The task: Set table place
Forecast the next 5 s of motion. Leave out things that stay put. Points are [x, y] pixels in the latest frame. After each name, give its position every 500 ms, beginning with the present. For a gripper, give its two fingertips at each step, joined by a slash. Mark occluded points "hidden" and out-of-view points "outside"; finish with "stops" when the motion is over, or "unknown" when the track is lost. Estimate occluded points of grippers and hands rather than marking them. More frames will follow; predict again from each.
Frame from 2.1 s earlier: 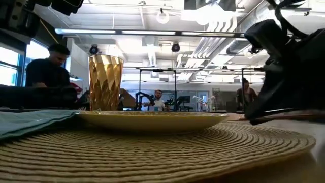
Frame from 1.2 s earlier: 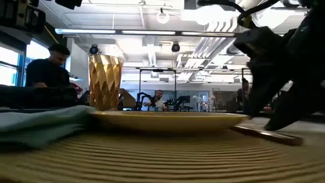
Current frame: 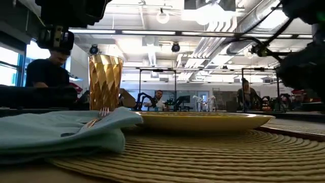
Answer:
yellow plate: [199, 123] [174, 123] [162, 123] [158, 123] stops
round woven placemat: [193, 152] [170, 152] [162, 152] stops
teal cloth napkin: [66, 134] [46, 128] [38, 125] stops
copper knife: [295, 134] [270, 135] [258, 136] [255, 137] stops
copper fork: hidden hidden hidden hidden hidden hidden hidden [316, 123] [291, 104] [269, 119] [264, 128]
right gripper: outside [320, 133]/[324, 134] outside outside outside outside outside outside [273, 102]/[281, 104] [248, 117]/[256, 119] [235, 119]/[248, 123]

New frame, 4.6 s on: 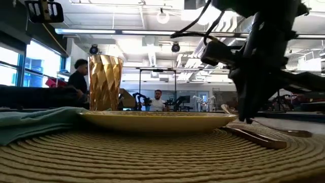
copper fork: [265, 124] [263, 129] stops
left gripper: outside outside outside outside outside [117, 6]/[116, 10] outside [100, 0]/[99, 2] [87, 1]/[86, 3] [75, 1]/[74, 4] [80, 23]/[80, 27]
right gripper: [241, 121]/[249, 123] [234, 118]/[247, 123] [237, 74]/[251, 83] outside [271, 8]/[273, 18] [266, 15]/[265, 23] [259, 31]/[257, 38] [257, 39]/[255, 46] stops

